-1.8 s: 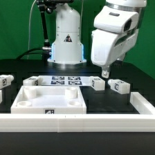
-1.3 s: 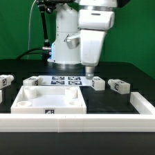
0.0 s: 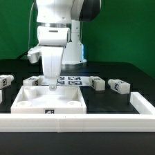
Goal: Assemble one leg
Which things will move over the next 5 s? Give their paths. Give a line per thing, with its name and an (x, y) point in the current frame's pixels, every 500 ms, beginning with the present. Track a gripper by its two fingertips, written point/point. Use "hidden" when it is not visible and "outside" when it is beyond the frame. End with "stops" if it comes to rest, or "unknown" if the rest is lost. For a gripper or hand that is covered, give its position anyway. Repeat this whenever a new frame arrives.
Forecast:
white square tabletop: (49, 101) (49, 101) (49, 101) (48, 101) (66, 102) (89, 104) (99, 104) (107, 105) (108, 105) stops
gripper: (52, 89)/(53, 82) (55, 97)/(56, 88) (55, 94)/(56, 91) (55, 93)/(55, 92) (68, 93)/(68, 92) (96, 95)/(96, 95) (96, 96)/(96, 95) (105, 97)/(105, 96) (107, 97)/(105, 95) (108, 100)/(104, 93) (109, 98)/(105, 90)

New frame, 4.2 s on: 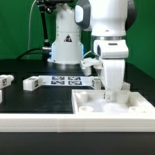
gripper: (107, 98)/(105, 94) (108, 101)/(104, 93) (112, 86)/(109, 80) (112, 81)/(113, 75) (116, 81)/(127, 77) (117, 84)/(135, 81) (119, 85)/(137, 82) (119, 83)/(137, 81) (117, 85)/(135, 84) (113, 86)/(131, 84) (116, 87)/(127, 86)

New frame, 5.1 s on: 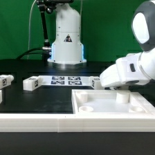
white table leg: (119, 86) (119, 86) (119, 62) (124, 64) (132, 48) (131, 56) (134, 61) (136, 66) (140, 71) (141, 80) (141, 86)
gripper: (116, 87)/(127, 86) (118, 86)/(125, 85) (119, 60)/(127, 60) (122, 62)/(131, 62) (129, 43)/(139, 43) (127, 50)/(137, 49) (129, 53)/(140, 52) (130, 59)/(141, 58) (133, 61)/(144, 60) (135, 71)/(146, 70) (135, 79)/(146, 78)

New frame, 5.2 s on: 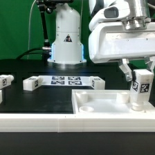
white table leg: (141, 88) (139, 95) (138, 96) (138, 95) (138, 95) (138, 95) (138, 95) (138, 95) (139, 95) (140, 95) (139, 96)
gripper: (134, 80)/(146, 79) (134, 86)/(145, 85) (128, 87)/(151, 84) (127, 86)/(153, 84) (127, 76)/(154, 73) (126, 83)/(153, 80) (124, 82)/(151, 79) (132, 82)/(144, 80) (133, 81)/(147, 81) (135, 81)/(148, 83) (140, 80)/(149, 83)

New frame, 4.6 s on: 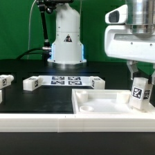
gripper: (138, 80)/(150, 83) (140, 80)/(149, 83) (129, 80)/outside (126, 84)/outside (126, 87)/(154, 85) (134, 86)/(146, 86) (133, 86)/(147, 86) (135, 85)/(147, 88) (137, 85)/(145, 88) (130, 84)/(150, 91) (126, 86)/outside

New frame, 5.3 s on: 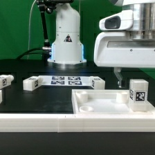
gripper: (126, 87)/outside (124, 90)/(153, 89) (132, 89)/(146, 89) (131, 89)/(145, 90) (130, 89)/(142, 90) (134, 87)/(141, 90) (135, 87)/(140, 90) (129, 86)/(148, 90) (124, 89)/(153, 91) (126, 89)/outside (129, 90)/(153, 90)

